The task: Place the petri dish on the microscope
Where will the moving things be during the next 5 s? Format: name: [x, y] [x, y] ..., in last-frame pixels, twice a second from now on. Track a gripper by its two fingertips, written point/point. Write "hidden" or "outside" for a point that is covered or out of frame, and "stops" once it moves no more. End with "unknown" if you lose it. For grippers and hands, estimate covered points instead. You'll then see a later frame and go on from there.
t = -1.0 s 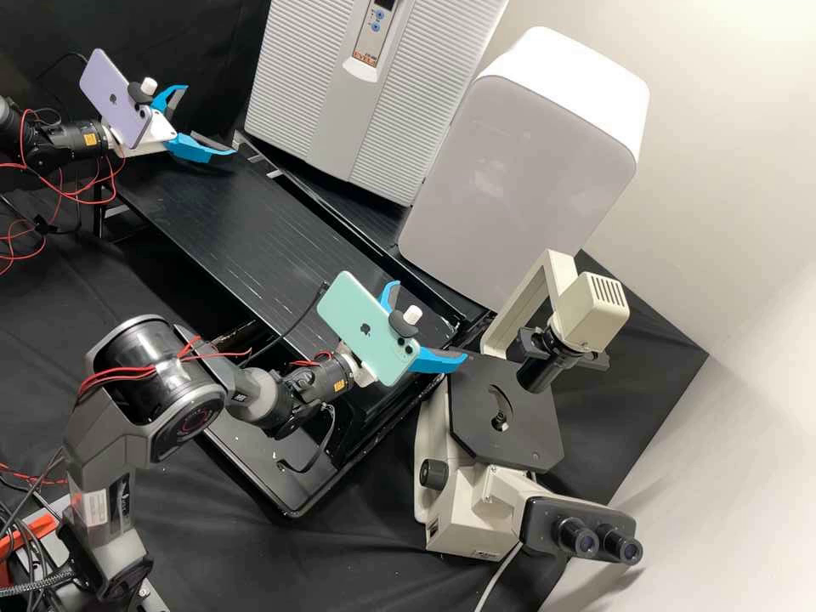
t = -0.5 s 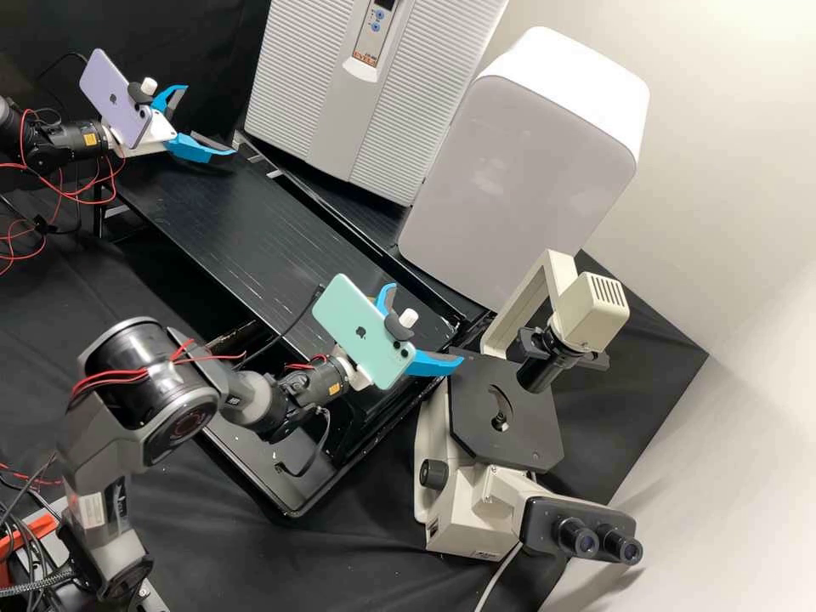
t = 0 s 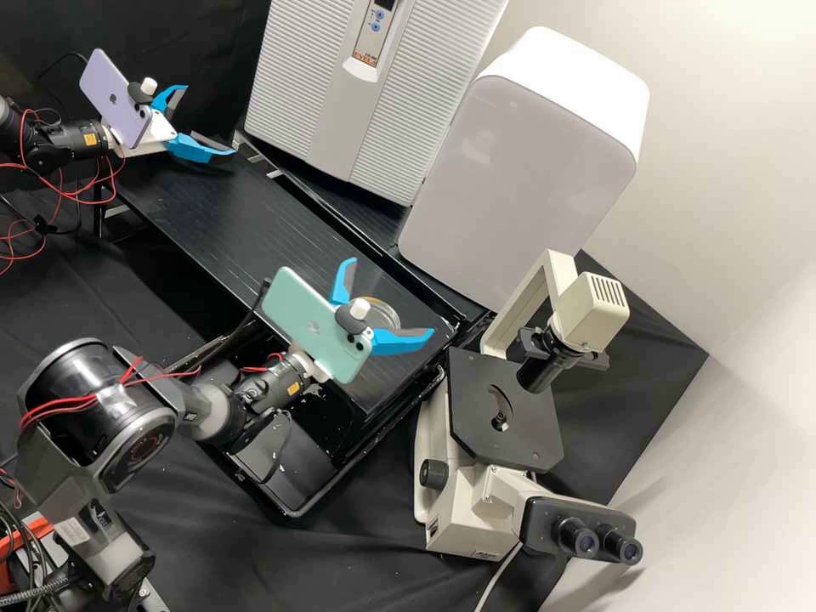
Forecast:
clear petri dish: [370, 321] [370, 321] [370, 321] [370, 321] [370, 320] [370, 319] [372, 323] [449, 362] [486, 399] [497, 401] [508, 403]
right gripper: [356, 259]/[435, 330] [320, 274]/[399, 337] [327, 278]/[404, 340] [334, 282]/[408, 344] [342, 285]/[408, 339] [349, 288]/[405, 333] [352, 291]/[407, 334] [436, 325]/[485, 388] [474, 361]/[519, 425] [485, 363]/[530, 427] [496, 364]/[541, 430]

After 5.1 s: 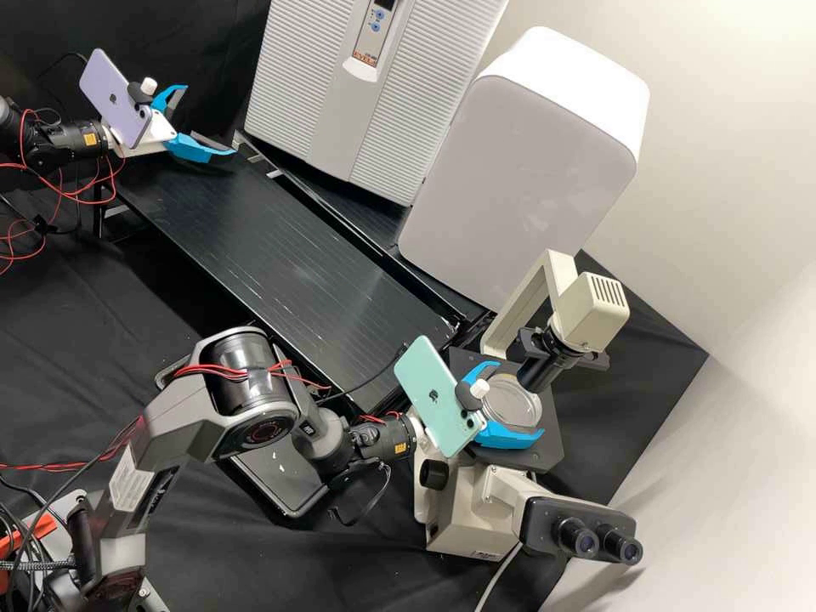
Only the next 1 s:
right gripper: [498, 365]/[543, 431] [482, 363]/[537, 447] [450, 360]/[505, 463]

